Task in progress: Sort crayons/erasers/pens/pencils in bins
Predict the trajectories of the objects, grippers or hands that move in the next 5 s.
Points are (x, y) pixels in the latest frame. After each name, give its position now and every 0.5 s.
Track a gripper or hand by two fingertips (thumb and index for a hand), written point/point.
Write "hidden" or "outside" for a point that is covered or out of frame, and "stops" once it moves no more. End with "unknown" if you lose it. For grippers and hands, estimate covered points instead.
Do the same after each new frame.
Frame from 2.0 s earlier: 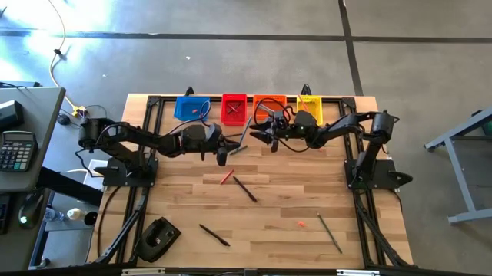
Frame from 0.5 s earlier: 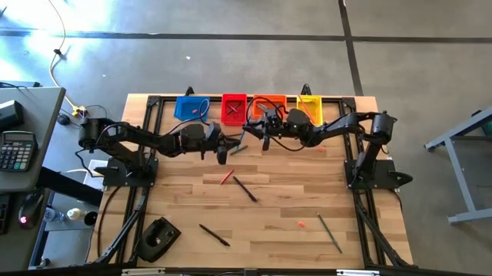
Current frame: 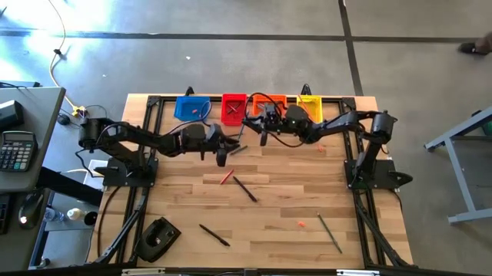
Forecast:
light blue pencil: (243, 127) (251, 114) (266, 102) (301, 104) (311, 110) (310, 112) (309, 111) (308, 111) hidden hidden hidden
robot's left gripper: (239, 142)/(240, 146) (236, 135)/(238, 140) (233, 127)/(235, 131) (234, 128)/(235, 130) (234, 129)/(235, 130) (234, 129)/(235, 131) (233, 129)/(234, 131) (233, 130)/(234, 132) (232, 132)/(233, 134) (232, 132)/(232, 134) (231, 141)/(231, 143)
robot's right gripper: (243, 121)/(243, 121) (249, 111)/(249, 111) (264, 100)/(265, 100) (299, 98)/(299, 97) (306, 105)/(307, 105) (305, 107)/(308, 105) (302, 96)/(302, 96) (275, 97)/(275, 97) (258, 102)/(258, 102) (270, 104)/(270, 104) (272, 108)/(272, 108)

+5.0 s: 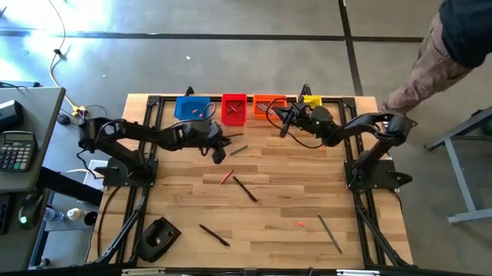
red crayon: (227, 177) (227, 177) (227, 177) (227, 177) (227, 177) (227, 177) (227, 176) (224, 169) (223, 154) (222, 136) (227, 124)
robot's left gripper: (231, 141)/(231, 143) (223, 158)/(224, 159) (217, 167)/(218, 168) (212, 178)/(213, 183) (222, 177)/(224, 182) (222, 177)/(224, 181) (222, 178)/(223, 179) (219, 170)/(219, 170) (219, 158)/(219, 158) (220, 139)/(220, 139) (217, 119)/(217, 119)
robot's right gripper: (272, 108)/(272, 108) (272, 109)/(272, 109) (270, 111)/(270, 111) (265, 120)/(265, 120) (264, 125)/(264, 125) stops

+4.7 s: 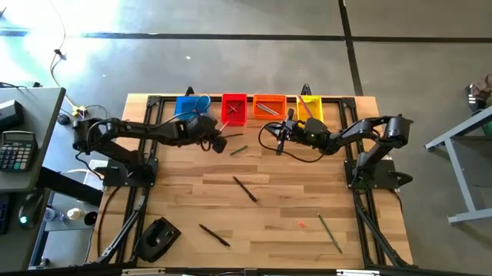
red crayon: (222, 128) (230, 121) (237, 113) hidden hidden hidden (234, 116) stops
person's hand: outside outside outside outside outside outside outside (480, 4)/(483, 8) (470, 9)/(472, 15) (440, 31)/(444, 38) (440, 52)/(444, 59)
robot's left gripper: (220, 132)/(220, 132) (222, 113)/(222, 113) (236, 114)/(236, 114) (236, 115)/(238, 116) (241, 113)/(242, 113) (235, 118)/(235, 118) (222, 124)/(222, 124) (217, 127)/(217, 127) stops
robot's right gripper: (263, 127)/(263, 127) (263, 127)/(263, 127) (263, 127)/(263, 127) (263, 127)/(263, 127) (263, 130)/(263, 130) (263, 130)/(263, 130) (264, 127)/(264, 127) (264, 127)/(264, 127) (262, 127)/(262, 127) (264, 135)/(264, 135) (276, 150)/(276, 150)

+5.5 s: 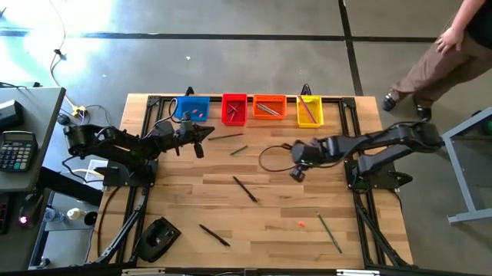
green pencil: (330, 233) (330, 233) (330, 233) (330, 233) (330, 233) (329, 234) (320, 222) (310, 175) (311, 122) (313, 106) (312, 108)
person's hand: (436, 42)/(437, 51) (420, 55)/(424, 62) outside outside outside outside outside outside outside outside outside
robot's right gripper: (295, 162)/(295, 162) (312, 186)/(312, 186) (323, 215)/(328, 211) (321, 225)/(326, 221) (320, 222)/(325, 218) (319, 222)/(320, 221) (313, 217)/(313, 216) (299, 167)/(299, 166) (304, 104)/(305, 104) (305, 93)/(306, 93) (306, 97)/(307, 96)

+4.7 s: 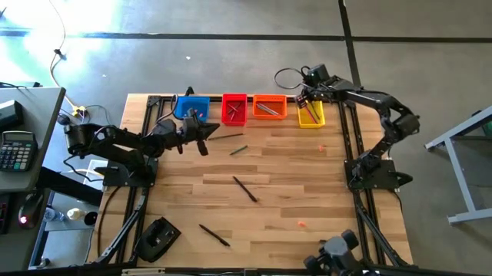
orange cap eraser: (321, 148) (321, 148) (321, 148) (321, 148) (321, 148) hidden hidden hidden (273, 115) (264, 111) (258, 111)
robot's left gripper: (220, 125)/(220, 125) (220, 128)/(220, 128) (219, 127)/(219, 127) (219, 125)/(219, 125) (221, 131)/(221, 131) (223, 139)/(223, 139) (223, 140)/(223, 140) (226, 143)/(226, 143) (244, 139)/(244, 141) (254, 129)/(257, 133) (251, 114)/(254, 118)
robot's right gripper: (305, 96)/(306, 96) (305, 97)/(309, 95) (306, 96)/(306, 96) (314, 114)/(314, 114) (315, 145)/(315, 145) (317, 147)/(322, 146) (320, 148)/(320, 148) (287, 128)/(287, 128) (274, 113)/(275, 113) (265, 112)/(265, 112) (259, 109)/(259, 109)

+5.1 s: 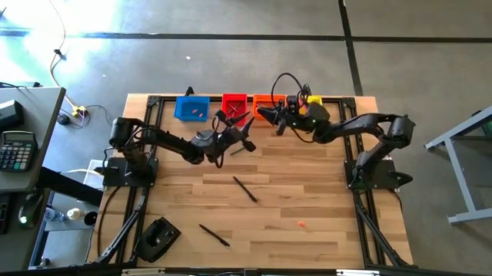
orange cap eraser: (257, 110) (256, 110) (255, 112) (254, 114) (252, 116) (250, 119) (244, 117) hidden hidden hidden hidden
robot's left gripper: (251, 113)/(254, 117) (252, 113)/(256, 117) (254, 111)/(257, 116) (255, 113)/(256, 115) (255, 116)/(255, 116) (255, 124)/(255, 124) (229, 115)/(229, 115) (200, 112)/(200, 112) (196, 113)/(198, 114) (198, 107)/(201, 109) (216, 129)/(216, 130)
robot's right gripper: (258, 109)/(258, 109) (258, 109)/(258, 109) (257, 112)/(257, 112) (256, 114)/(256, 114) (259, 108)/(260, 103) (262, 102)/(264, 96) (265, 108)/(265, 108) (263, 114)/(263, 114) (262, 113)/(262, 113) (263, 114)/(263, 114) (266, 128)/(266, 128)

